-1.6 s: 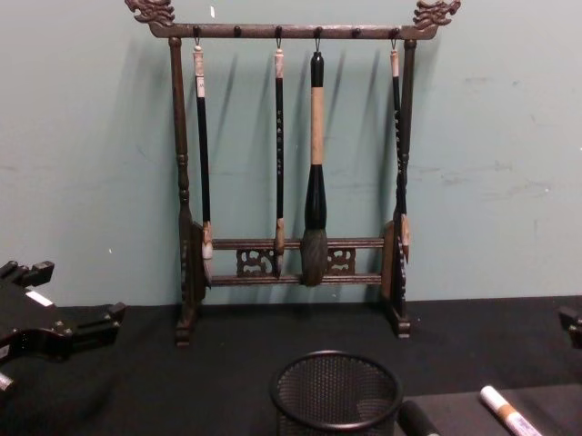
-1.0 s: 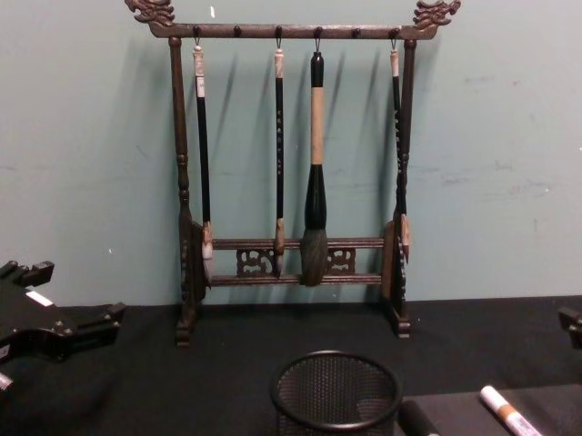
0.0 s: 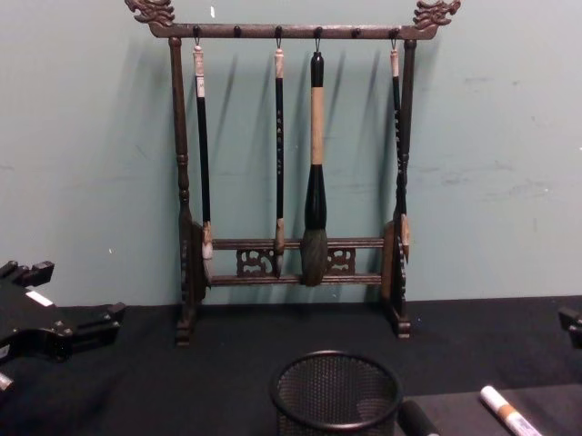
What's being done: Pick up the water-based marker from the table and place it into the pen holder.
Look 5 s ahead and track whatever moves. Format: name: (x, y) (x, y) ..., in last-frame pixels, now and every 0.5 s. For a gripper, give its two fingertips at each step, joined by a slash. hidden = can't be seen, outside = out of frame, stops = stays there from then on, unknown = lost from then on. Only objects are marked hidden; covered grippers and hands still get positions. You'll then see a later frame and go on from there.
robot's right gripper: (569, 316)/outside (569, 316)/outside (569, 316)/outside (569, 316)/outside (547, 325)/outside (521, 350)/(580, 322) (501, 390)/(560, 359) (491, 417)/(550, 385) (487, 425)/(546, 394) (486, 434)/(544, 403) outside/(543, 408)

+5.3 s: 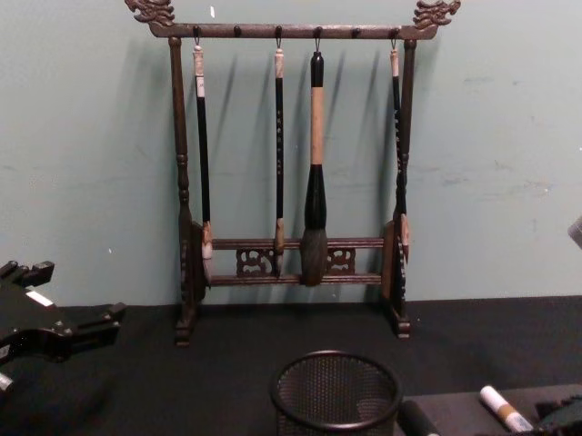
white marker with gold band: (520, 427) (520, 427) (520, 427) (515, 428) (510, 429) (508, 378) (480, 284) (413, 248) (375, 272) (337, 296) (312, 321)
robot's right gripper: outside/(543, 411) outside/(543, 411) outside/(539, 412) (502, 433)/(526, 419) (510, 429)/(521, 423) (497, 370)/(508, 365) (463, 252)/(474, 247) (386, 212)/(398, 208) (323, 241)/(335, 237) (297, 273)/(309, 269) (288, 293)/(300, 287)

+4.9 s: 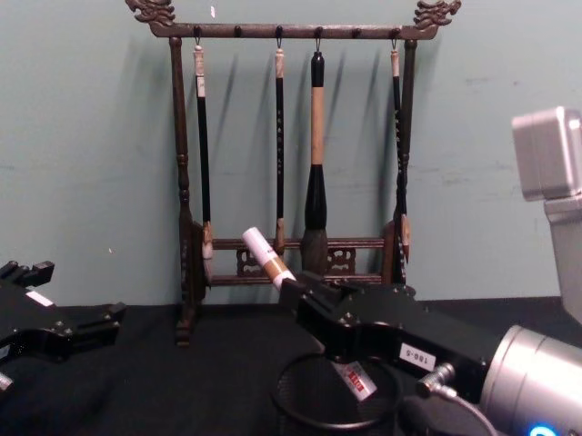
white marker with gold band: (309, 313) (320, 343) (330, 373) (322, 374) (315, 374) stops
robot's right gripper: (288, 288)/(301, 283) (288, 296)/(300, 290) (273, 298)/(308, 283) (259, 305)/(322, 277) (317, 269)/(381, 246) (406, 300)/(469, 277) (414, 397)/(476, 365) (405, 433)/(466, 396) outside/(461, 406) outside/(462, 414) outside/(460, 421)

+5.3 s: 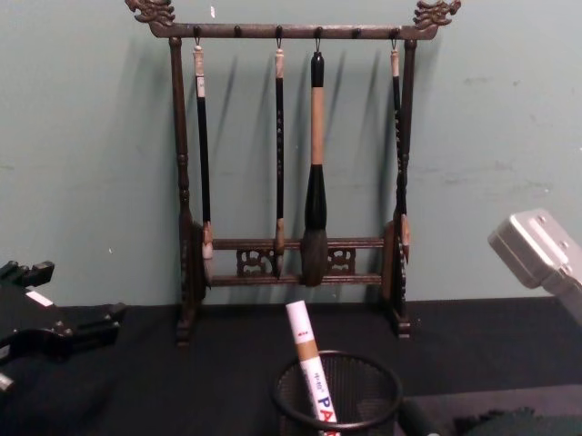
black marker: (426, 430) (425, 430) (424, 430) (429, 421) (434, 411) (440, 386) (437, 299) (377, 259) (336, 288) (328, 309) (323, 323)
robot's right gripper: outside/(460, 425) outside/(461, 428) outside/(456, 429) outside outside (417, 364)/(430, 358) (422, 274)/(436, 270) (350, 230)/(363, 227) (315, 263)/(328, 260) (304, 284)/(318, 281) (302, 300)/(316, 296)

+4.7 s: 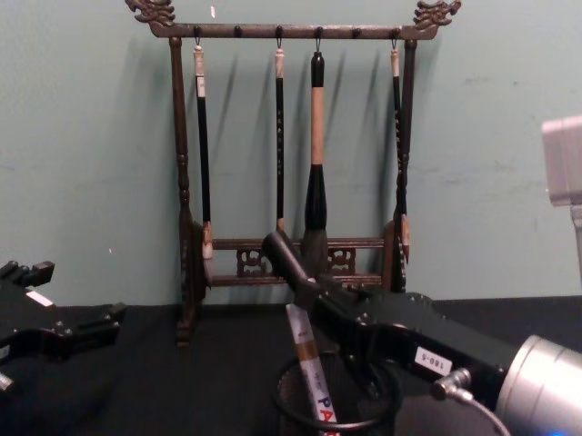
white marker with gold band: (315, 374) (315, 374) (321, 374) (326, 373) stops
black marker: (326, 316) (322, 328) (309, 357) (302, 376) stops
robot's right gripper: (304, 290)/(317, 286) (300, 304)/(313, 300) (298, 303)/(313, 299) (279, 307)/(326, 292) (270, 311)/(337, 290) (314, 261)/(379, 245) (458, 255)/(527, 241) (486, 315)/(556, 297) stops

